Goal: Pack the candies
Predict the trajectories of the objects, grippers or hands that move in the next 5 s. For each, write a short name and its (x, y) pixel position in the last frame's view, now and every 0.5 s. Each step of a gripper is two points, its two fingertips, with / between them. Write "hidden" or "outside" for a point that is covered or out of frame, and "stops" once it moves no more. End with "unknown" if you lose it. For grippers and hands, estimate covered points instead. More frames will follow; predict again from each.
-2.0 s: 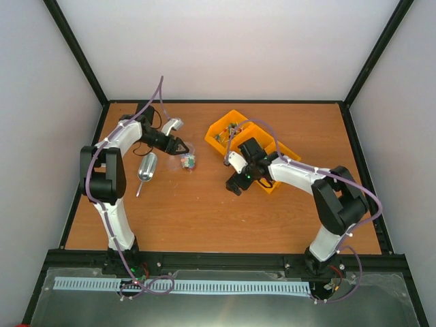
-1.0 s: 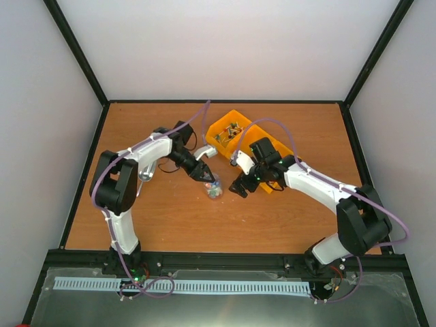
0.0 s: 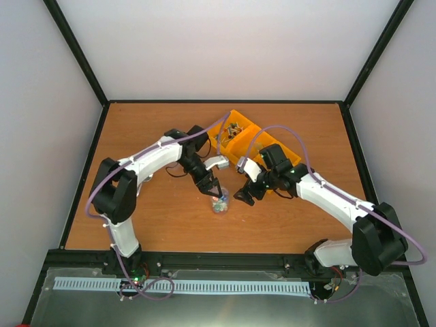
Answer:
clear round lid: (174, 163) (174, 163) (174, 163) (174, 163) (174, 163) (182, 155) (204, 159) (212, 170) (213, 173) (214, 174) (217, 161)
robot's left gripper: (216, 186)/(221, 197) (185, 148)/(197, 163) (169, 156)/(181, 168) (168, 153)/(176, 161) (171, 157)/(173, 160) (176, 155)/(177, 155) (200, 156)/(200, 156) (210, 167)/(210, 167) (211, 170)/(211, 170) (209, 168)/(212, 170) (185, 129)/(199, 139)
robot's right gripper: (235, 196)/(246, 177) (235, 192)/(245, 168) (235, 194)/(242, 169) (236, 195)/(243, 169) (238, 193)/(243, 166) (246, 178)/(247, 153) (226, 170)/(221, 155) (223, 175)/(216, 164) (220, 174)/(215, 167) (218, 171)/(216, 168) (223, 163)/(223, 158)

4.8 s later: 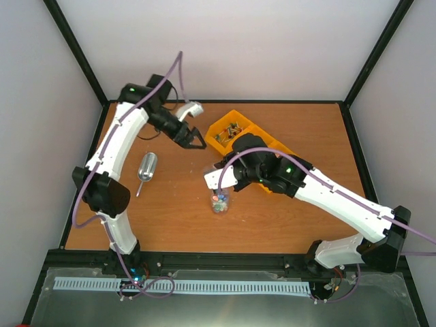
clear round lid: (211, 171) (231, 138) (228, 139) (220, 154) (215, 163) (216, 165) (217, 172) (218, 180) (219, 188) (220, 192) (220, 193)
robot's left gripper: (194, 139)/(206, 148) (171, 113)/(192, 127) (196, 130)/(208, 156) (208, 149)/(211, 178) (212, 145)/(215, 175) (213, 149)/(214, 177) (214, 152)/(214, 175) (214, 154)/(214, 174) (211, 172)/(213, 190) (214, 180)/(216, 198) (215, 184)/(217, 201)
robot's right gripper: (219, 170)/(217, 165) (238, 143)/(240, 139) (236, 137)/(238, 136) (227, 155)/(228, 156) (220, 160)/(221, 160) (219, 163)/(220, 163) (219, 164)/(220, 164) (218, 164)/(221, 165) (230, 172)/(238, 164) (238, 179)/(250, 163) (245, 179)/(259, 163)

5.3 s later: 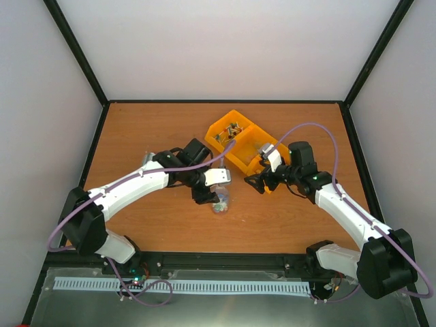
robot's left gripper: (216, 185)/(219, 201) (219, 187)/(221, 204) (217, 185)/(220, 208) (219, 182)/(221, 200) (219, 189)/(220, 201) (218, 186)/(220, 199) (212, 174)/(214, 185) (202, 183)/(208, 201) (210, 180)/(217, 202) (219, 187)/(223, 206) (219, 188)/(221, 205)
robot's right gripper: (245, 179)/(260, 163) (246, 178)/(260, 162) (246, 178)/(260, 162) (247, 177)/(262, 162) (246, 179)/(258, 164) (232, 200)/(239, 179) (220, 211)/(224, 189) (212, 208)/(216, 192) (217, 210)/(223, 189) (217, 209)/(221, 193) (218, 209)/(220, 194)

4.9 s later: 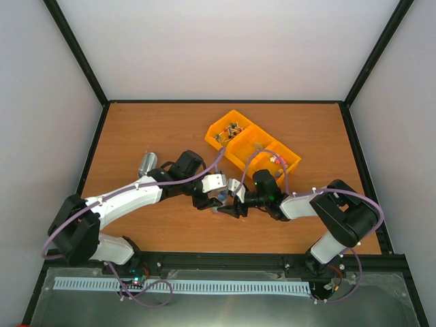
clear round lid: (221, 191) (219, 188) (215, 185) (215, 186) (214, 187) (212, 187) (212, 186) (213, 184) (213, 186) (213, 187) (214, 189)
robot's left gripper: (219, 188)/(222, 204) (216, 185)/(218, 202) (211, 179)/(218, 193) (214, 184)/(214, 201) (211, 180)/(216, 194) (211, 183)/(213, 199) (211, 182)/(214, 197) (211, 179)/(217, 193) (211, 181)/(216, 196) (213, 185)/(215, 201) (215, 185)/(216, 201)
robot's right gripper: (217, 209)/(220, 194) (218, 207)/(221, 187) (213, 202)/(219, 182) (214, 203)/(216, 188) (214, 201)/(219, 180) (214, 201)/(216, 189) (214, 204)/(220, 180) (211, 205)/(217, 182) (211, 208)/(216, 190) (212, 208)/(215, 194) (212, 209)/(216, 194)

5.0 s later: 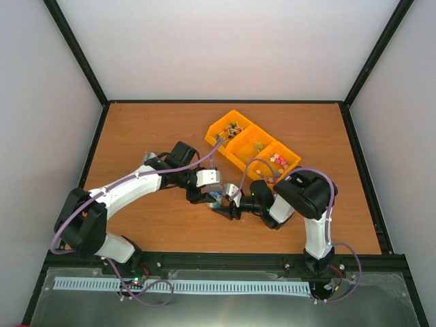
clear plastic candy jar: (215, 196) (215, 196) (216, 193) (216, 189) (216, 192) (216, 195) (216, 193) (216, 187) (216, 190) (214, 194) (215, 189)
clear round lid: (215, 189) (216, 188) (216, 186) (216, 183) (217, 185) (217, 188) (217, 186) (216, 180) (217, 182) (216, 188) (215, 182)
robot's left gripper: (215, 185)/(215, 201) (216, 186)/(214, 202) (207, 180)/(212, 203) (213, 176)/(221, 195) (215, 179)/(221, 193) (219, 191)/(216, 207) (214, 177)/(217, 201) (213, 171)/(222, 190) (216, 174)/(223, 189) (217, 194)/(213, 211) (214, 178)/(217, 200)
robot's right gripper: (212, 209)/(216, 194) (211, 209)/(215, 194) (212, 205)/(216, 190) (212, 201)/(218, 187) (211, 202)/(217, 188) (211, 213)/(214, 198) (211, 203)/(216, 189) (211, 197)/(218, 183) (211, 198)/(218, 184) (208, 216)/(209, 200) (208, 202)/(213, 188)

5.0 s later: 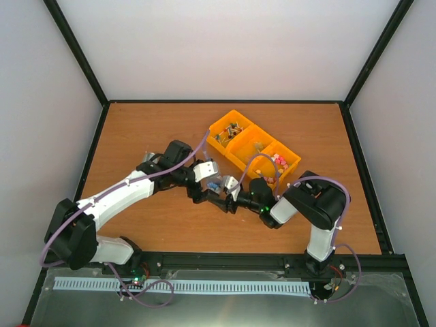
clear plastic candy jar: (215, 188) (215, 183) (213, 193) (213, 193) (215, 180) (215, 181) (212, 188) (212, 190) (215, 180) stops
clear round lid: (215, 181) (215, 175) (214, 185) (214, 185) (215, 173) (215, 173) (214, 180) (214, 182) (215, 174) stops
robot's left gripper: (213, 175)/(218, 196) (214, 167)/(221, 184) (217, 184)/(216, 200) (216, 178)/(215, 203) (213, 165)/(221, 184) (214, 164)/(221, 181) (217, 174)/(217, 191) (217, 176)/(215, 199) (212, 161)/(220, 182) (214, 161)/(222, 177) (214, 168)/(218, 184)
robot's right gripper: (209, 199)/(214, 185) (208, 193)/(216, 180) (209, 207)/(212, 192) (208, 205)/(211, 190) (208, 191)/(215, 178) (208, 191)/(215, 179) (206, 200)/(211, 186) (206, 204)/(208, 189) (209, 186)/(217, 174) (208, 187)/(216, 175) (208, 193)/(213, 180)

